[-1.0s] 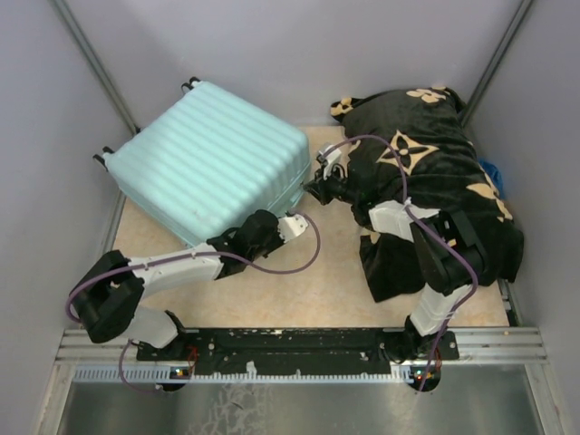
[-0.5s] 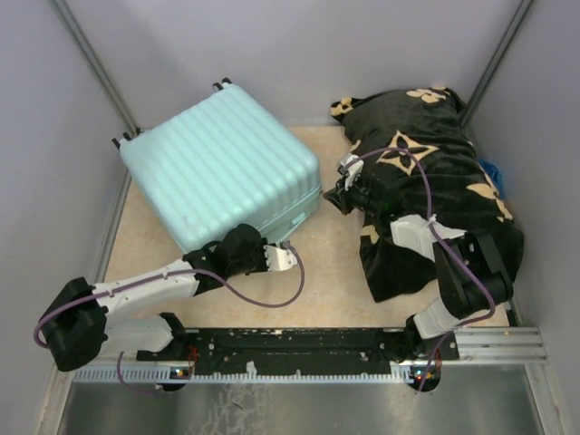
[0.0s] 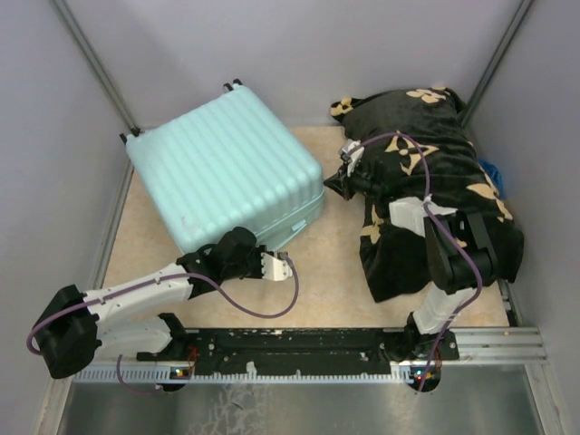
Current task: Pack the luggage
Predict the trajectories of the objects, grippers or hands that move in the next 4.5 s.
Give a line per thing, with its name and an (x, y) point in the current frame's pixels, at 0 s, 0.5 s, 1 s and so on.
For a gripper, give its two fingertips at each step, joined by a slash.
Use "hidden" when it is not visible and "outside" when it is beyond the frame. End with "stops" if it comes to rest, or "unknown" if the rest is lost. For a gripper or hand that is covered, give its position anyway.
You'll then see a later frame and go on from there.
mint green hard-shell suitcase: (227, 179) (227, 179) (227, 179) (227, 179) (227, 179) (227, 179) (242, 176) (262, 182) stops
robot's left gripper: (264, 260)/(264, 260) (264, 260)/(264, 260) (258, 252)/(259, 279) (262, 199)/(274, 235) (154, 157)/(188, 162) (135, 180)/(159, 170) (167, 157)/(190, 155) (195, 151)/(218, 154) (192, 147)/(216, 154) (157, 131)/(186, 137)
robot's right gripper: (326, 181)/(326, 181) (316, 176)/(316, 176) (319, 169)/(327, 160) (320, 153)/(338, 135) (312, 143)/(331, 127) (299, 160)/(315, 141) (314, 179)/(330, 158) (336, 201)/(354, 178) (347, 192)/(367, 170) (360, 147)/(387, 129)

